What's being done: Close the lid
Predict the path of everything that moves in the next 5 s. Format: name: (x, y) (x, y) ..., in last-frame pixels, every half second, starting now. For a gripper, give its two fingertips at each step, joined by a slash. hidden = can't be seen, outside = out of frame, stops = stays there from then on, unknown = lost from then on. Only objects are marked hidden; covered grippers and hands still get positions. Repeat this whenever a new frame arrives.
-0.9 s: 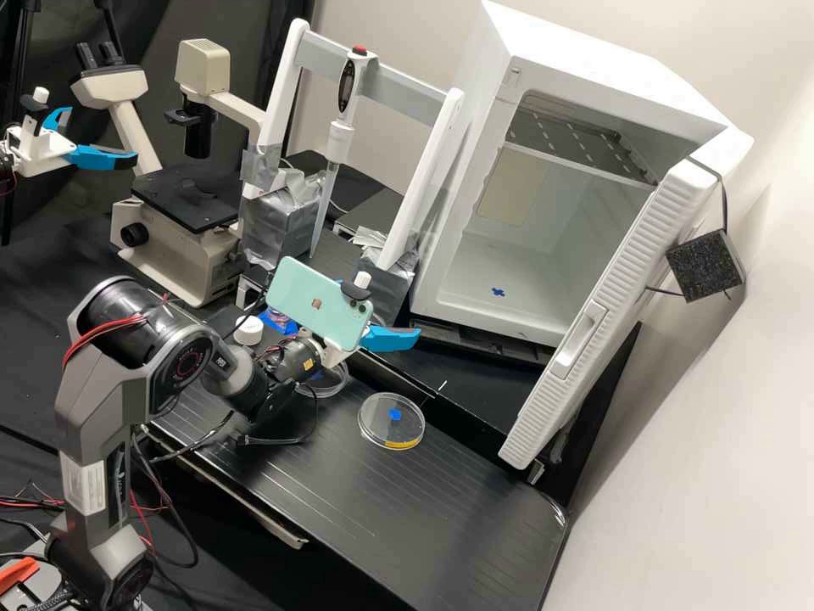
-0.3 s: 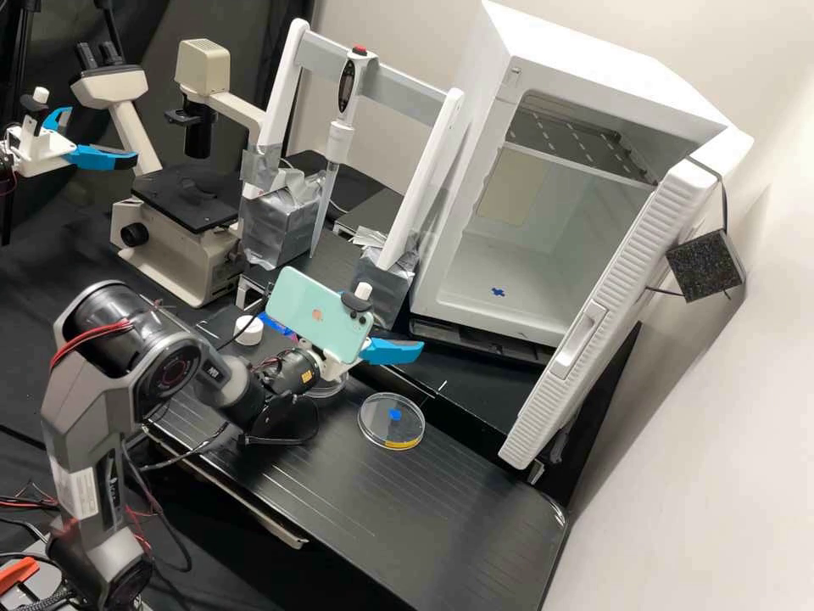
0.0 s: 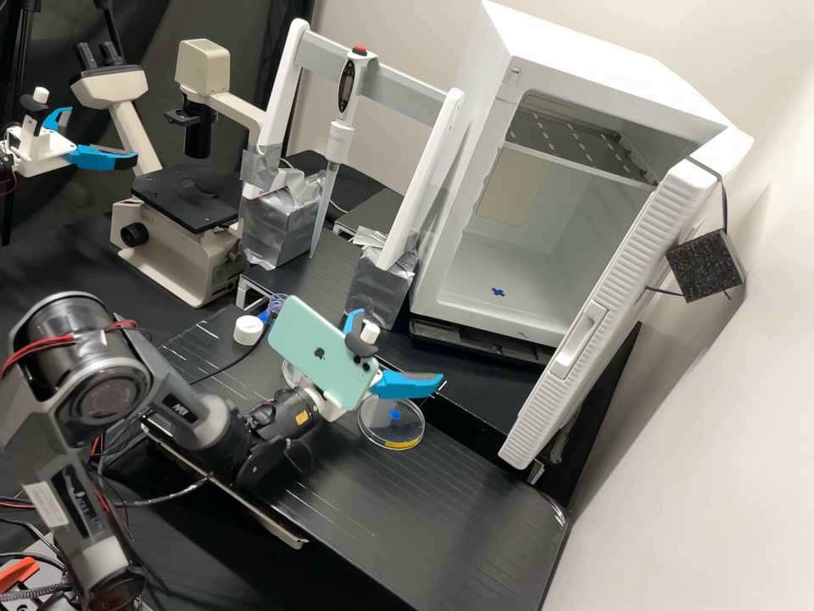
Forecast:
clear petri dish lid with blue mark: (392, 420) (392, 420) (392, 420) (392, 420) (392, 420) (393, 420) (397, 421) (395, 416) (393, 410) (351, 366) (316, 345)
robot's right gripper: (432, 384)/(360, 320) (434, 452)/(368, 373) (426, 459)/(361, 382) (427, 464)/(362, 387) (427, 464)/(360, 390) (421, 446)/(376, 398) (422, 446)/(377, 397) (422, 446)/(378, 397) (420, 446)/(375, 394) (379, 377)/(324, 334) (337, 347)/(276, 321)

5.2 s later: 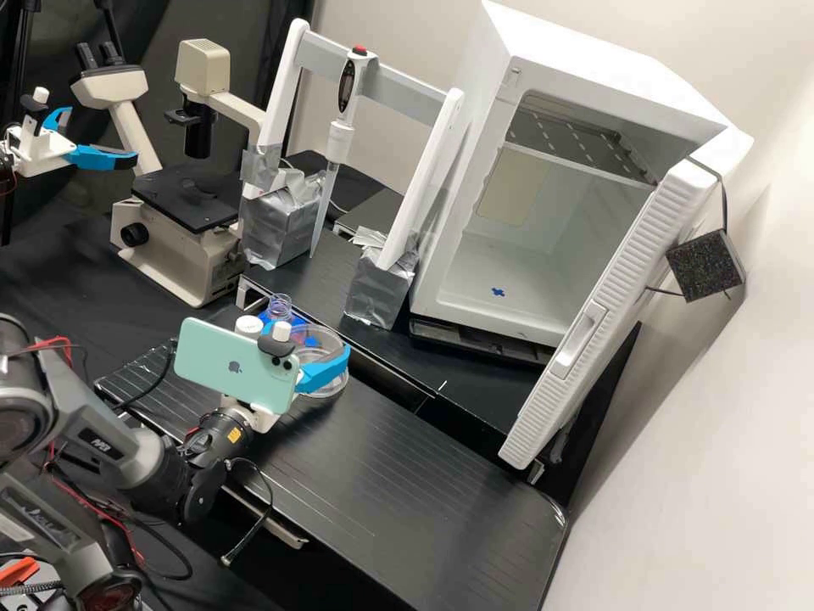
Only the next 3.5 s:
clear petri dish lid with blue mark: (312, 349) (315, 354) (319, 359) (314, 359) (313, 360) (318, 365) stops
robot's right gripper: (343, 356)/(284, 330) (354, 367)/(297, 338) (356, 374)/(298, 345) (345, 366)/(285, 340) (345, 368)/(285, 341) (349, 372)/(290, 345) (364, 389)/(277, 345) (364, 371)/(274, 326)

